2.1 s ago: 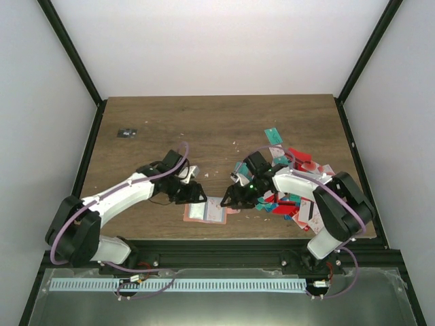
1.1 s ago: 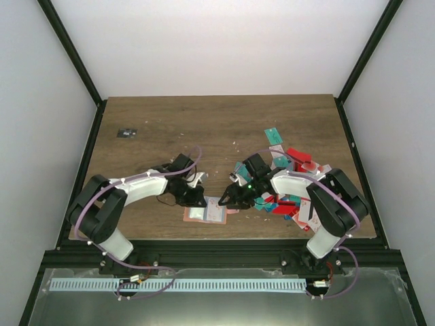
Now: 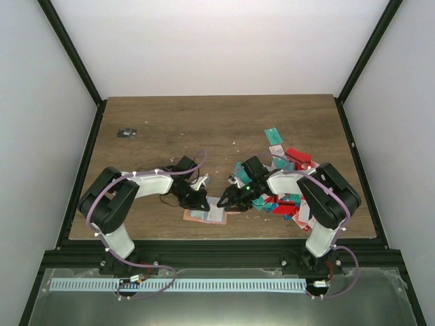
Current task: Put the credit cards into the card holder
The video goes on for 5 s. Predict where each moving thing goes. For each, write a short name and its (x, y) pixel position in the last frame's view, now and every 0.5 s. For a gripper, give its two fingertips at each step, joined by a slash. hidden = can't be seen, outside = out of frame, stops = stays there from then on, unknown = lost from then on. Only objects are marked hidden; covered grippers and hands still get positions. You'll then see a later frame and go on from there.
robot's left gripper: (209, 210)/(209, 210) (209, 210)/(209, 210) (209, 210)/(209, 210) (209, 210)/(209, 210) (209, 210)/(209, 210) (204, 200)/(205, 200) (182, 186)/(186, 186) (172, 183)/(177, 182) (176, 183)/(181, 182) (202, 172)/(207, 172) (227, 172)/(231, 172)
robot's right gripper: (217, 206)/(225, 210) (218, 205)/(226, 208) (218, 205)/(225, 208) (217, 205)/(225, 208) (215, 206)/(222, 209) (213, 205)/(220, 208) (195, 199)/(202, 201) (187, 198)/(195, 199) (214, 188)/(225, 188) (243, 180)/(263, 184) (263, 185)/(286, 196)

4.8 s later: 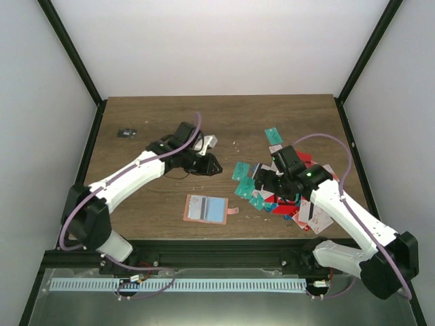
white card with red floral print: (268, 190) (268, 190) (268, 190) (269, 189) (270, 188) (270, 187) (268, 185) (267, 184) (269, 187) (272, 183) (274, 179)
red card with black stripe and white face: (272, 198) (272, 198) (272, 198) (272, 197) (273, 197) (272, 196) (269, 195) (266, 194) (260, 195) (261, 191) (261, 187)
robot's left gripper: (217, 170)/(222, 171) (240, 175)/(245, 176) (253, 179)/(254, 179) (255, 187)/(256, 187) (256, 188)/(257, 188) (258, 190)/(259, 190) (258, 190)/(258, 191) (258, 192)/(258, 192) (259, 192)/(260, 192) (255, 190)/(256, 191) (234, 174)/(240, 176)
robot's right gripper: (256, 183)/(279, 190) (270, 191)/(292, 205) (276, 182)/(290, 197) (274, 178)/(285, 191) (272, 178)/(282, 190) (270, 179)/(277, 188) (271, 184)/(274, 187) (268, 181)/(270, 183) (266, 190)/(268, 192) (270, 191)/(270, 191) (273, 187)/(273, 187)

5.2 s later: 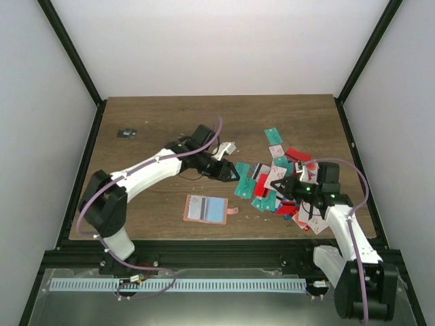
white card with red floral print: (275, 177) (271, 171) (272, 167) (276, 164) (280, 161) (260, 166) (234, 172) (226, 171) (222, 168) (220, 167) (218, 168)
red card with black stripe and white face: (262, 185) (257, 179) (256, 175) (258, 173) (259, 171) (259, 170) (259, 169) (259, 169) (259, 169) hidden hidden
robot's left gripper: (231, 177)/(239, 178) (237, 177)/(243, 176) (253, 178)/(253, 177) (247, 171)/(247, 170) (242, 169)/(258, 168) (183, 166)/(204, 167) (195, 178)/(207, 179) (202, 174)/(209, 173) (204, 172)/(210, 172) (210, 167)/(213, 167) (215, 164)/(215, 164)
robot's right gripper: (271, 184)/(272, 184) (266, 176)/(266, 176) (266, 176)/(266, 176) (275, 171)/(275, 171) (277, 167)/(277, 167) (247, 178)/(247, 178) (228, 183)/(228, 183) (226, 178)/(226, 178) (222, 177)/(222, 177) (219, 175)/(219, 175) (217, 175)/(217, 174)

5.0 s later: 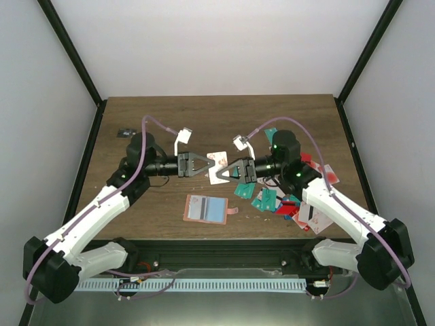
white card with red floral print: (218, 168) (217, 175) (215, 188) (213, 201) (215, 208) (214, 209) (211, 206) (210, 205) (207, 207) (206, 205) (214, 205)
robot's left gripper: (215, 164)/(215, 164) (213, 166)/(214, 166) (204, 170)/(212, 169) (181, 198)/(189, 197) (181, 202)/(186, 202) (179, 206)/(183, 205) (182, 206)/(186, 206) stops
robot's right gripper: (217, 175)/(217, 174) (220, 170)/(220, 170) (223, 178)/(223, 178) (214, 202)/(214, 202) (217, 209)/(217, 209) (215, 209)/(215, 209) (212, 206)/(212, 206) (211, 205)/(212, 205) (209, 207)/(209, 207) (207, 206)/(207, 206) (214, 208)/(214, 208)

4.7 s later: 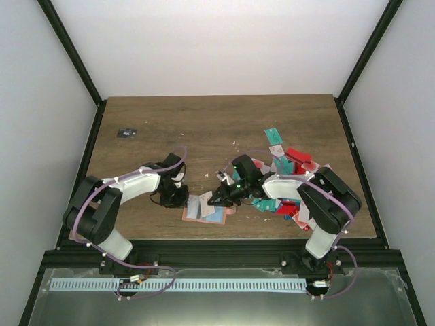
white card with red floral print: (207, 204) (219, 206) (220, 185) (220, 166) (218, 164) (207, 184) (200, 202) (201, 209) (204, 206) (206, 207) (209, 208)
robot's left gripper: (184, 206)/(186, 206) (179, 205)/(183, 205) (191, 185)/(200, 185) (209, 166)/(212, 168) (214, 166)/(214, 166) (208, 177)/(208, 177) (196, 205)/(197, 205) (198, 209)/(199, 209) (202, 206)/(203, 206) (203, 208)/(203, 208) (206, 208)/(207, 208)
robot's right gripper: (209, 203)/(209, 204) (221, 206)/(222, 206) (223, 189)/(224, 189) (223, 166)/(223, 166) (221, 165)/(221, 165) (221, 172)/(229, 174) (229, 197)/(237, 199) (229, 202)/(236, 204) (229, 204)/(236, 205) (230, 210)/(236, 211) (230, 212)/(233, 213)

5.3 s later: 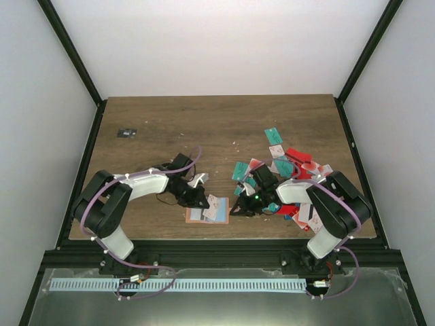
robot's left gripper: (208, 207)/(209, 207) (210, 208)/(210, 208) (212, 210)/(213, 210) (213, 211)/(214, 211) (212, 212)/(216, 210) (200, 212)/(212, 210) (196, 205)/(206, 205) (197, 211)/(201, 211) (205, 210)/(209, 209) (205, 206)/(210, 206) (204, 202)/(208, 201)
robot's right gripper: (231, 213)/(232, 214) (230, 215)/(231, 215) (229, 214)/(229, 214) (228, 214)/(229, 214) (228, 214)/(229, 214) (225, 208)/(230, 210) (224, 198)/(236, 202) (213, 201)/(222, 205) (216, 203)/(224, 208) (216, 199)/(224, 203) (213, 200)/(219, 203)

